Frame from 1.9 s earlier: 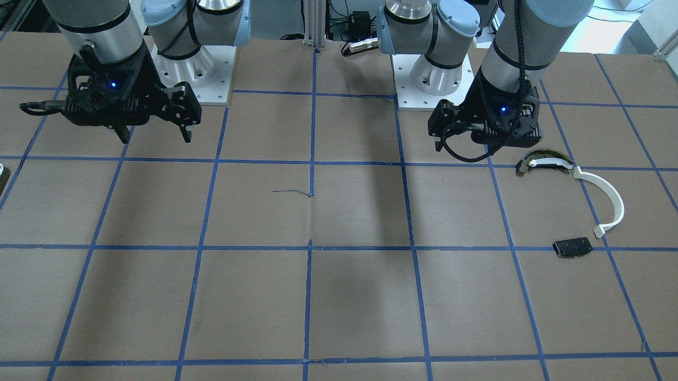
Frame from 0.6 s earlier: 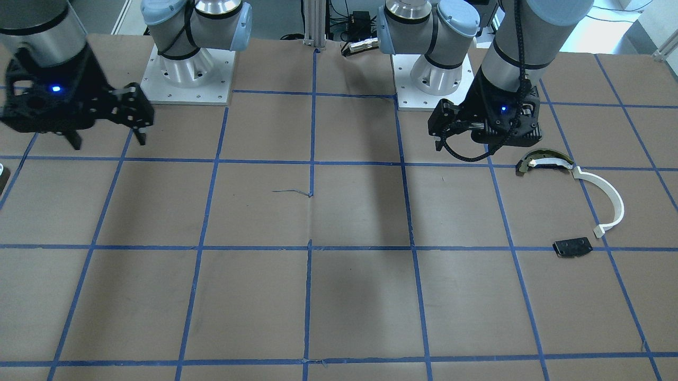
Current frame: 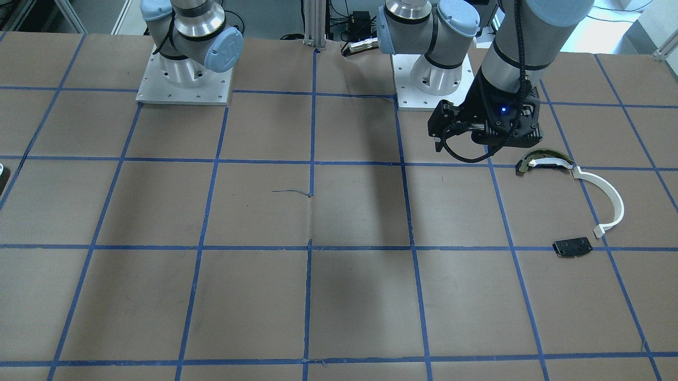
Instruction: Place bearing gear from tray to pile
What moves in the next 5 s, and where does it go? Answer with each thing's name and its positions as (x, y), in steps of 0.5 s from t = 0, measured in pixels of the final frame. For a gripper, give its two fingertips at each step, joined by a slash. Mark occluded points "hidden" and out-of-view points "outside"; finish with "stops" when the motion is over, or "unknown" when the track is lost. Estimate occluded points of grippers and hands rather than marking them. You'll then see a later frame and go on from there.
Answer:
robot's right gripper: outside outside outside outside outside outside outside outside outside (107, 273)/(93, 277) (300, 237)/(289, 236)

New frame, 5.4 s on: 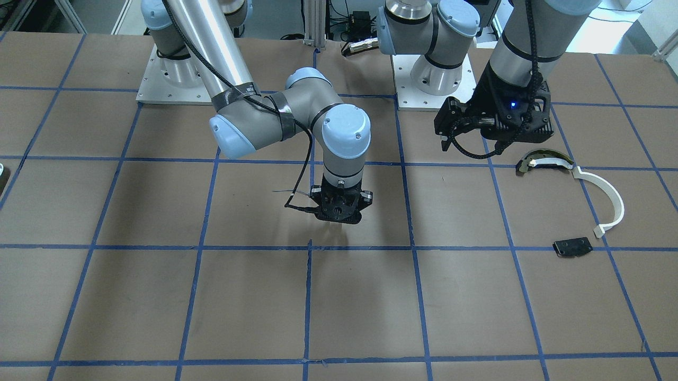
robot's left gripper: (493, 152)/(445, 149) (492, 153)/(444, 150) (470, 170)/(424, 166) (407, 203)/(365, 195) (374, 221)/(336, 211) (365, 229)/(330, 219) (363, 230)/(331, 220) (361, 229)/(333, 221) (359, 229)/(334, 222) (350, 227)/(341, 225) (355, 231)/(345, 228)
robot's right gripper: (343, 214)/(333, 213) (308, 235)/(279, 231) (136, 236)/(86, 235) outside outside outside outside outside outside outside outside

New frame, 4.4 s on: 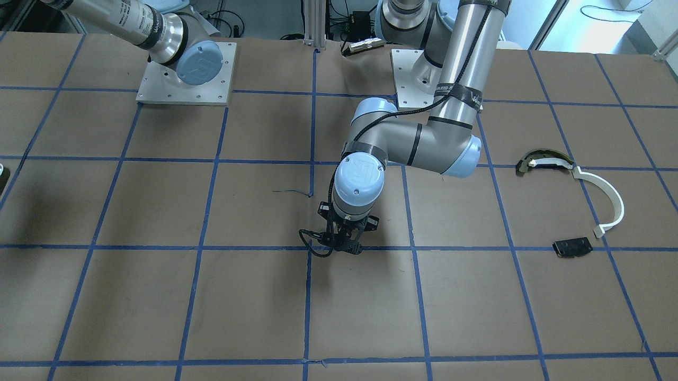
robot's left gripper: (350, 227)/(341, 225) (351, 229)/(342, 226) (410, 245)/(399, 244) (522, 246)/(512, 247) (577, 221)/(568, 222) (575, 210)/(567, 211) (573, 205)/(565, 207) (575, 206)/(561, 208) (587, 213)/(554, 217) (532, 249)/(492, 248) (431, 247)/(390, 240)
robot's right gripper: outside outside outside outside (100, 262)/(87, 263) (315, 231)/(305, 229) (377, 224)/(367, 222) (343, 232)/(309, 226) (200, 213)/(150, 211) (204, 140)/(151, 137) (196, 128)/(141, 128)

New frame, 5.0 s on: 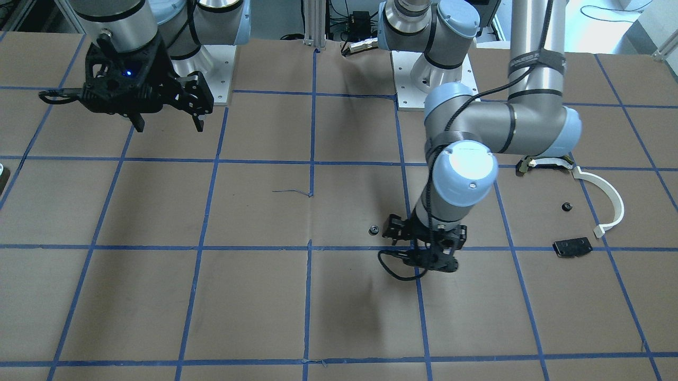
robot's left gripper: (437, 248)/(396, 241) (396, 239)/(359, 229) (394, 238)/(359, 229) (394, 237)/(359, 228) (391, 235)/(362, 228) (382, 232)/(370, 229) (386, 231)/(377, 229) (475, 239)/(465, 240) (561, 220)/(552, 221) (570, 209)/(561, 210) (566, 208)/(558, 209)
robot's right gripper: (198, 128)/(144, 128) (159, 128)/(101, 125) (150, 141)/(91, 138) (152, 157)/(93, 155) (151, 157)/(91, 155) (151, 157)/(91, 156) (158, 159)/(98, 159) (167, 157)/(108, 157) stops

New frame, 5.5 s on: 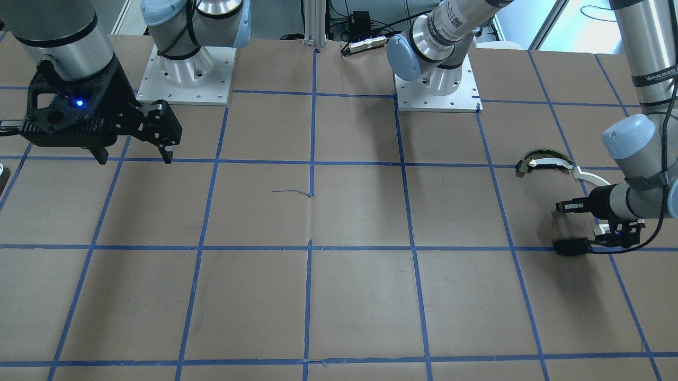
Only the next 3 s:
robot's left gripper: (565, 206)/(556, 207) (572, 206)/(552, 208) (586, 210)/(553, 213) (571, 233)/(531, 234) (530, 198)/(483, 198) (484, 160)/(435, 158) (476, 147)/(428, 144)

